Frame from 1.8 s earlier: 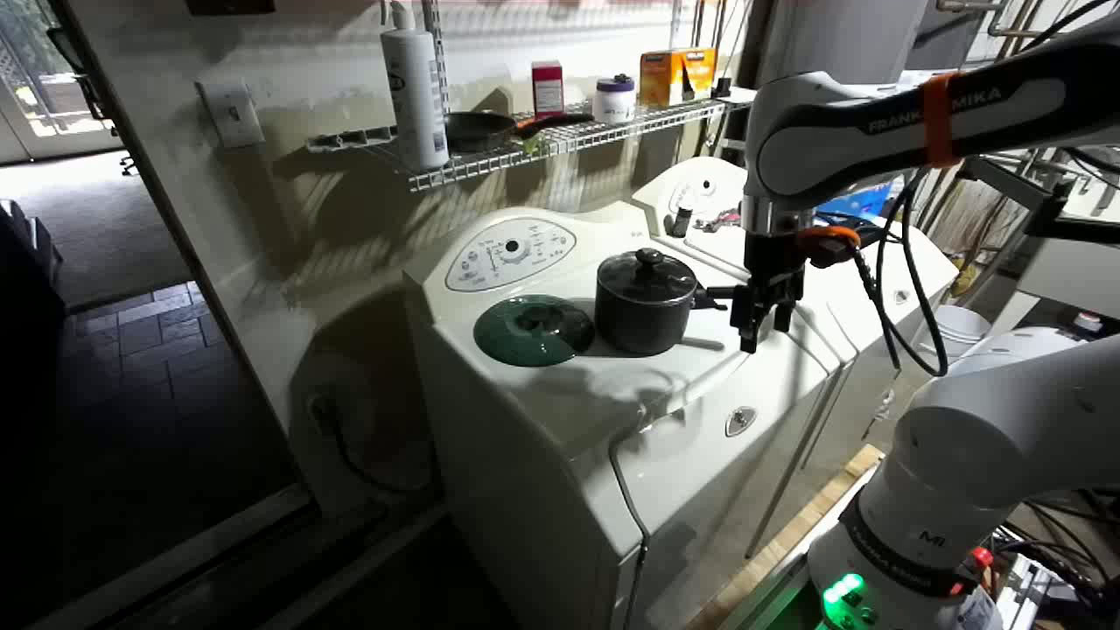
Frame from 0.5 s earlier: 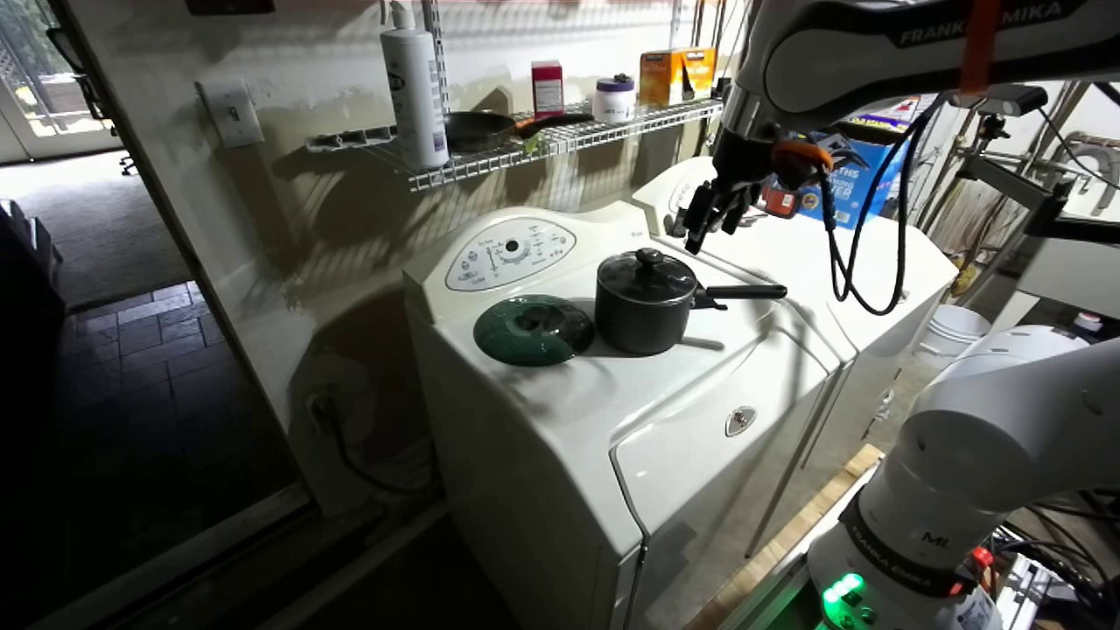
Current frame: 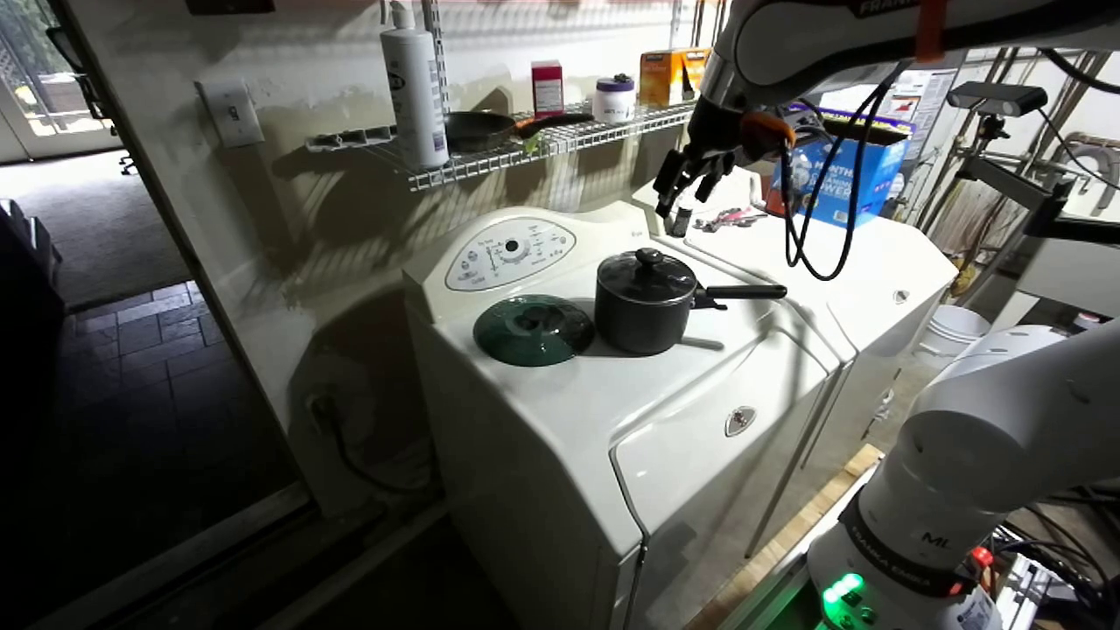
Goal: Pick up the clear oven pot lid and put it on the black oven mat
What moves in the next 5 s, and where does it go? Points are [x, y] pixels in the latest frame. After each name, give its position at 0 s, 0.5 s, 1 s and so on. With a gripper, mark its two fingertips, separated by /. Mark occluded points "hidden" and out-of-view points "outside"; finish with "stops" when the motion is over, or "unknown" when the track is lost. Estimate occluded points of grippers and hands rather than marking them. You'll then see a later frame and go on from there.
gripper: [700, 199]/[664, 214] [697, 197]/[660, 211] [691, 211]/[656, 225] [678, 208]/[643, 222] [671, 206]/[637, 219] [672, 216]/[639, 229] [679, 229]/[646, 241] [678, 243]/[647, 256] [670, 250]/[641, 263] stops

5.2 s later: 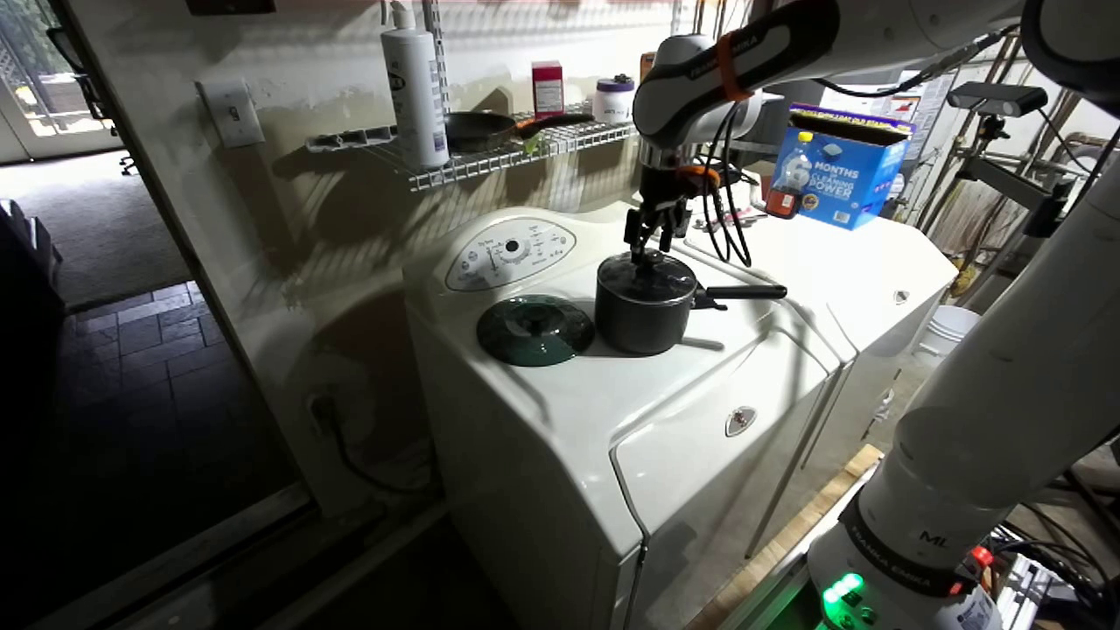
clear glass pot lid: [647, 275] [644, 276] [644, 277] [644, 277] [644, 277] [644, 277] [644, 273] [648, 248] [652, 223] [657, 204] [667, 209]
gripper: [664, 250]/[638, 263] [659, 254]/[642, 262] [659, 254]/[642, 262] [665, 249]/[637, 262] [664, 253]/[637, 266] [659, 262]/[640, 271] [658, 262]/[641, 271] [658, 253]/[640, 262] [659, 223]/[640, 231] [677, 185]/[657, 188] [689, 191]/[667, 193]

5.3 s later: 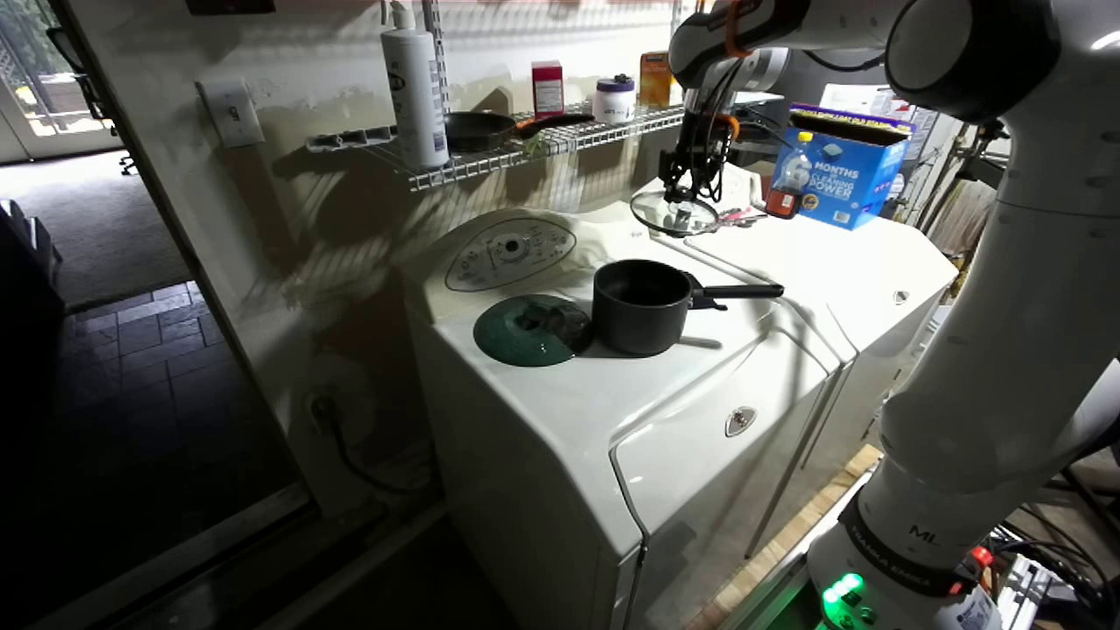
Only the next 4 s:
clear glass pot lid: [674, 212] [681, 229] [688, 246] [685, 258] [682, 269] [679, 279] stops
gripper: [692, 199]/[671, 201] [701, 219]/[680, 221] [705, 235]/[684, 237] [701, 247]/[681, 249] [697, 257]/[677, 259] [694, 267]/[674, 269] [696, 267]/[670, 269] [700, 240]/[667, 243] [712, 201]/[677, 203]

